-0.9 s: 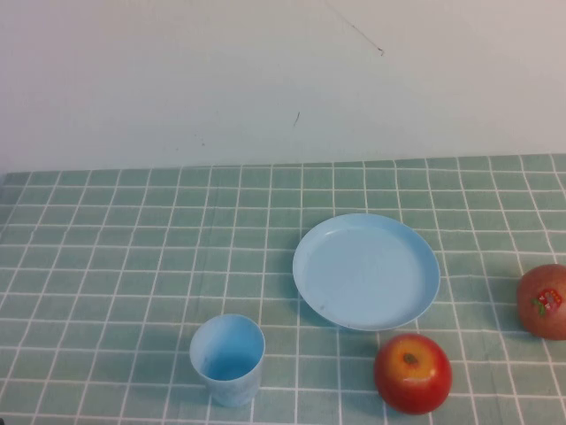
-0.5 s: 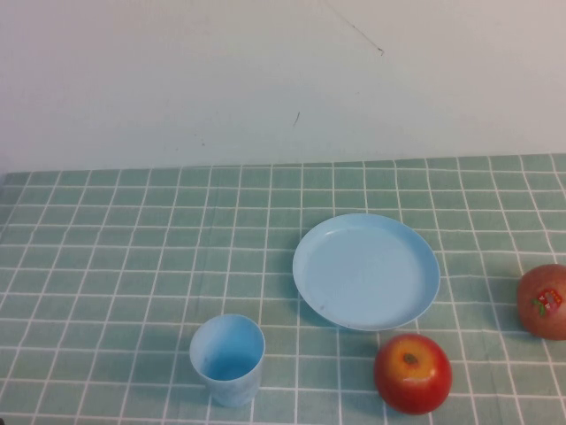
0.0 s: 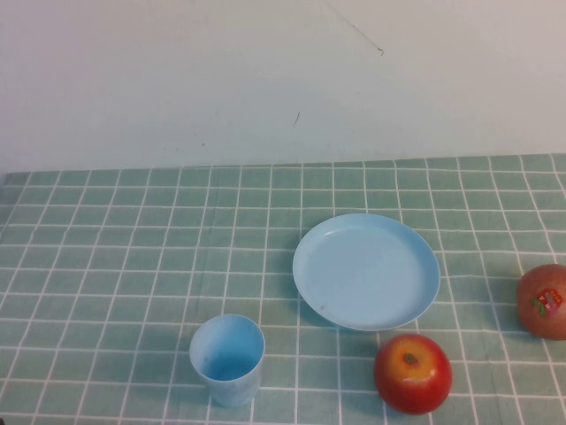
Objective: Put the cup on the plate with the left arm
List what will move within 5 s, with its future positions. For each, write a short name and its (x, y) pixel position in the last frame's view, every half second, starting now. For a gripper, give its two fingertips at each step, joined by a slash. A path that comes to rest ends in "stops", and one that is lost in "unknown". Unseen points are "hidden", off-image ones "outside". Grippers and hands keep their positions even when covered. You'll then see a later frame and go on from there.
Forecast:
light blue cup: (227, 359) (227, 359) (227, 359) (227, 359) (227, 359) (227, 359) (227, 359) (230, 348) (270, 297) (338, 237) (351, 246)
robot's left gripper: outside outside outside outside outside (28, 266)/(73, 265) (132, 325)/(172, 330) (175, 347)/(206, 349) (231, 289)/(232, 289) (317, 228)/(319, 228) (327, 231)/(337, 233)

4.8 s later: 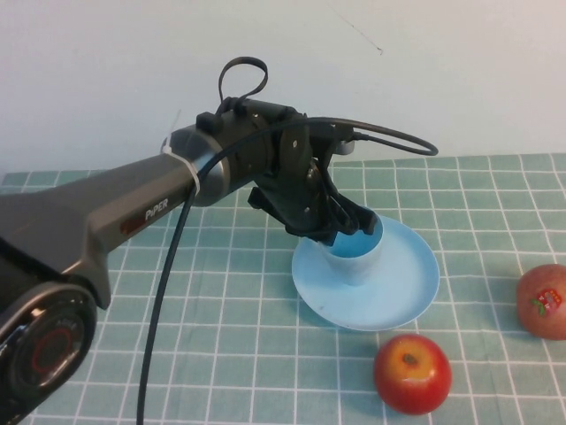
robot's left gripper: (328, 235)/(329, 236) (322, 216)/(338, 220) (289, 121)/(289, 121) (80, 73)/(81, 74) outside outside outside outside outside stops

